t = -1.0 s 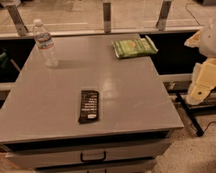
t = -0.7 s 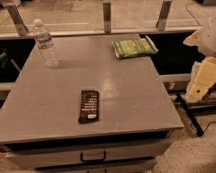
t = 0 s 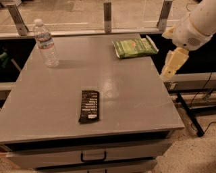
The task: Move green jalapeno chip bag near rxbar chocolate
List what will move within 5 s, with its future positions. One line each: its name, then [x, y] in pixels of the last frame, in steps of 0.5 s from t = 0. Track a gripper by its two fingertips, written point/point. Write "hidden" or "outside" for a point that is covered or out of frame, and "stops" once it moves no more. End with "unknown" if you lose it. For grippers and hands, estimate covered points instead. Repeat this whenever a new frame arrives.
green jalapeno chip bag: [135, 48] [134, 48] [134, 48] [134, 47] [132, 47] [125, 46] [121, 41] [110, 38] [97, 36] [89, 40] [85, 45]
robot gripper: [163, 79]/[162, 35] [151, 70]/[154, 36] [139, 60]/[146, 38] [136, 56]/[140, 40] [133, 52]/[136, 43] [128, 46]/[130, 40] [126, 39]/[127, 33] [115, 37]/[116, 31] [103, 35]/[103, 29] [94, 39]/[95, 32] [90, 44]/[90, 37]

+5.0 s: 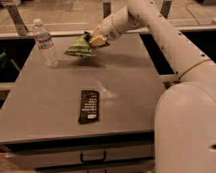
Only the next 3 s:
green jalapeno chip bag: [85, 45] [86, 49] [88, 55] [90, 61] [91, 66] [91, 68] [90, 72]
robot gripper: [90, 44]/[90, 37] [90, 47]/[90, 41] [93, 53]/[92, 46] [95, 59]/[93, 52] [96, 64]/[93, 57] [99, 69]/[95, 54] [105, 79]/[96, 41]

